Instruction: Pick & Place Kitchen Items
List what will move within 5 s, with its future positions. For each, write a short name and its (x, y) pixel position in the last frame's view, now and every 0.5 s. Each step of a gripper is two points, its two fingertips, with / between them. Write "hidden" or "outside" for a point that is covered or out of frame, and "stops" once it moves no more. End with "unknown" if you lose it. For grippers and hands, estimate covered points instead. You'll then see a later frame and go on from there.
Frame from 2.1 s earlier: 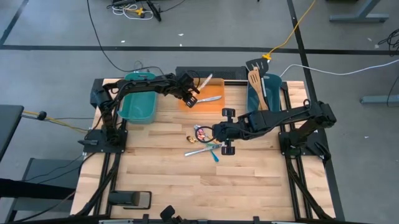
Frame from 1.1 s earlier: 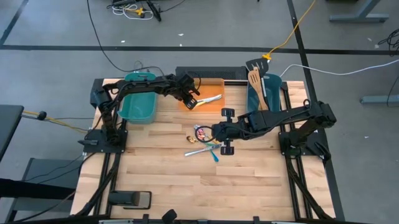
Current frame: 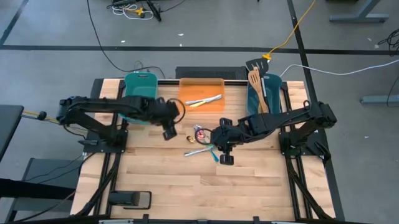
robot's left gripper: (174, 120)/(175, 123) (170, 137)/(170, 141) (170, 144)/(171, 147) (174, 144)/(174, 148) stops
robot's right gripper: (214, 147)/(214, 145) (212, 161)/(212, 159) (208, 155)/(208, 154) (204, 153)/(203, 151) (202, 153)/(202, 151) (202, 151)/(202, 149) (202, 148)/(201, 144) (203, 151)/(203, 145) stops

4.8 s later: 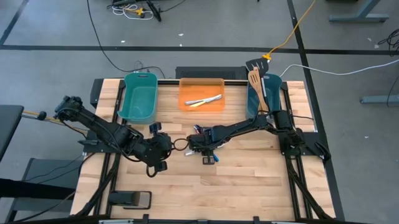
silver table knife: (204, 150) (205, 149) (206, 149) (208, 145) (210, 135) (211, 124) (208, 106) (204, 91) (203, 87) stops
robot's right gripper: (204, 152)/(204, 147) (204, 151)/(204, 149) (206, 151)/(206, 149) (207, 147)/(207, 145) (210, 136)/(210, 134) (211, 128)/(211, 126) (206, 107)/(207, 105) (205, 88)/(205, 86) (202, 83)/(202, 82) (201, 88)/(202, 86) (201, 89)/(202, 88)

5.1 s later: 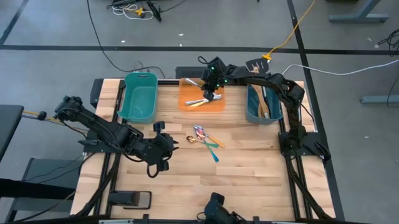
silver table knife: (202, 88) (204, 96) stops
robot's right gripper: (201, 90)/(202, 88) (201, 90)/(202, 88) (200, 93)/(201, 90) (199, 103)/(200, 100) (205, 127)/(205, 124) (208, 147)/(208, 143) (209, 149)/(210, 146) stops

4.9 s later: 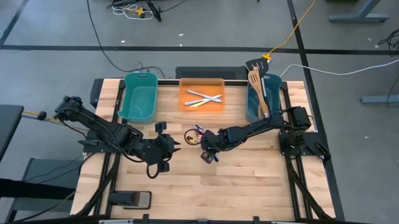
robot's right gripper: (207, 150)/(209, 147) (208, 149)/(210, 146) (208, 149)/(211, 146) (212, 149)/(214, 146) (217, 149)/(219, 147) (220, 149)/(221, 147) (220, 147)/(221, 147) (218, 148)/(219, 146) (214, 145)/(216, 142) (209, 142)/(211, 139) (210, 142)/(211, 142)

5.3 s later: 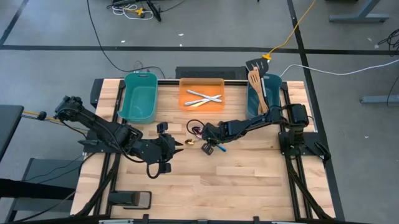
iridescent spoon with blue handle: (209, 139) (208, 139) (207, 138) (207, 136) (206, 133) (205, 133) (205, 133) stops
robot's left gripper: (183, 145)/(183, 149) (183, 145)/(183, 149) (183, 145)/(184, 149) (185, 143)/(186, 147) (192, 133)/(193, 137) (199, 134)/(199, 138) (203, 137)/(203, 143) (207, 135)/(207, 145) (207, 130)/(207, 140) (207, 133)/(208, 142) (208, 138)/(208, 139)
robot's right gripper: (210, 142)/(210, 142) (205, 140)/(205, 140) (205, 139)/(205, 138) (206, 130)/(206, 129) (203, 131)/(203, 131) (200, 132)/(200, 131) (199, 131)/(199, 131) (199, 132)/(199, 132) (199, 138)/(199, 137) stops

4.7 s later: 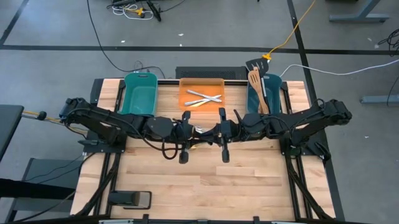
iridescent spoon with blue handle: (203, 136) (202, 136) (199, 135) (185, 130) (157, 116) hidden hidden hidden (135, 93) (133, 97) (134, 102)
robot's left gripper: (208, 138)/(208, 140) (208, 138)/(208, 139) (205, 136)/(205, 137) (189, 130)/(189, 131) (163, 114)/(164, 114) (144, 98)/(145, 99) (136, 91)/(137, 91) (133, 89)/(133, 89) (134, 90)/(135, 90) (131, 98)/(132, 98) (135, 103)/(135, 104)
robot's right gripper: (199, 136)/(199, 135) (199, 136)/(199, 136) (199, 134)/(199, 131) (201, 137)/(201, 134) (203, 138)/(203, 136) (201, 141)/(201, 139) (201, 145)/(201, 143) (203, 146)/(203, 144) stops

